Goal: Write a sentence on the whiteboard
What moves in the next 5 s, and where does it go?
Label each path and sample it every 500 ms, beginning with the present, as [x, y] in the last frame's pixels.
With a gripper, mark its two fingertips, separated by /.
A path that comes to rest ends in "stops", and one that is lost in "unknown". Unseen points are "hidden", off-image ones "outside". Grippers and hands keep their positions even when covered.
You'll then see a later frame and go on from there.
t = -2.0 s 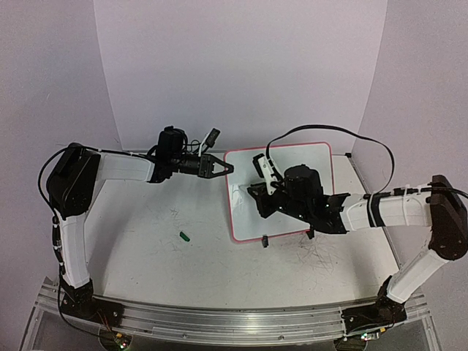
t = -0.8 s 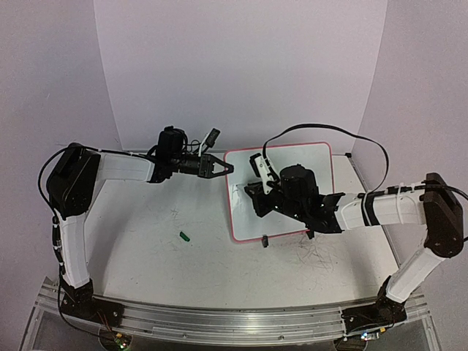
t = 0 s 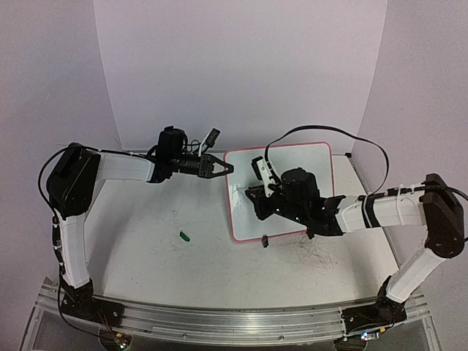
white marker with green tip: [249, 194] [249, 198] [250, 201] [255, 195] stops
right gripper: [246, 193]/[249, 189] [246, 198]/[250, 194] [247, 201]/[251, 197] [252, 195]/[256, 190] stops

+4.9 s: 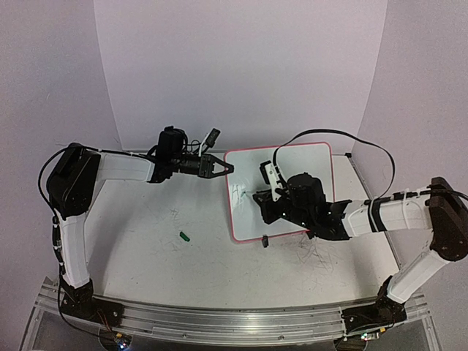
right gripper: [254, 197]/[257, 192] [256, 199]/[259, 195] [258, 191]/[262, 187] [259, 189]/[263, 184] [258, 191]/[262, 186] [257, 193]/[261, 189] [256, 195]/[260, 191] [256, 195]/[260, 191] [256, 196]/[260, 192] [255, 202]/[259, 198] [256, 201]/[260, 197]

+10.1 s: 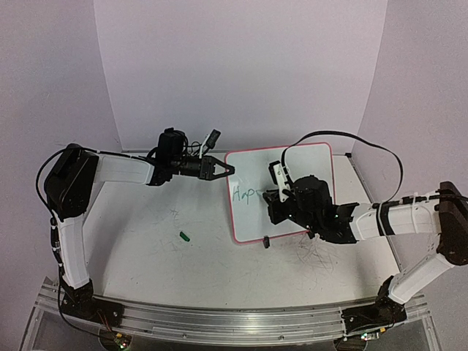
white marker with green tip: [266, 197] [266, 198] [267, 197] [268, 194] [266, 194] [267, 193] [270, 194] [271, 197] [271, 198] [280, 195] [281, 194]
right gripper: [263, 195]/[267, 191] [263, 197]/[267, 193] [264, 196]/[268, 192] [265, 193]/[269, 189] [264, 193]/[267, 189] [264, 192]/[268, 188] [267, 193]/[271, 189] [268, 196]/[272, 192] [268, 197]/[272, 193] [277, 194]/[282, 190] [278, 193]/[283, 188]

